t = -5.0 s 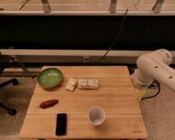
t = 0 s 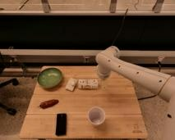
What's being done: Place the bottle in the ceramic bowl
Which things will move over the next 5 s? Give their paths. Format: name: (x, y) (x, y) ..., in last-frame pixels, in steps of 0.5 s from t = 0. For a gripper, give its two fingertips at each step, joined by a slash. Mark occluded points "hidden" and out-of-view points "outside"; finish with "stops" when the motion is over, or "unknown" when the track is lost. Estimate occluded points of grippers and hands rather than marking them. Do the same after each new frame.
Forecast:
robot's right gripper: (103, 90)/(96, 75) (101, 90)/(94, 75) (100, 89)/(92, 75) (99, 89)/(91, 75) (98, 89)/(90, 76) (97, 89)/(89, 76) stops

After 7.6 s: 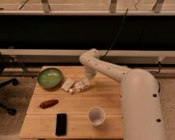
white labeled bottle: (81, 86) (77, 84) (73, 81) (70, 79) (66, 77) (63, 75) (62, 75) (62, 76) (61, 76) (59, 76) (57, 75)
robot's right gripper: (90, 84)/(88, 82) (89, 83)/(88, 82) (84, 75)/(84, 75) (80, 72)/(79, 71) (74, 71)/(74, 70) (71, 70)/(70, 70) (70, 70)/(69, 69) (69, 70)/(69, 70) (69, 71)/(69, 70) (69, 71)/(68, 71) (66, 70)/(65, 69)

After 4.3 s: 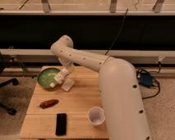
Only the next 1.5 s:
white labeled bottle: (61, 77) (57, 75) (56, 74) (53, 74)
robot's right gripper: (69, 71)/(68, 71) (66, 70)/(65, 70) (65, 70)/(64, 69) (65, 71)/(60, 67)

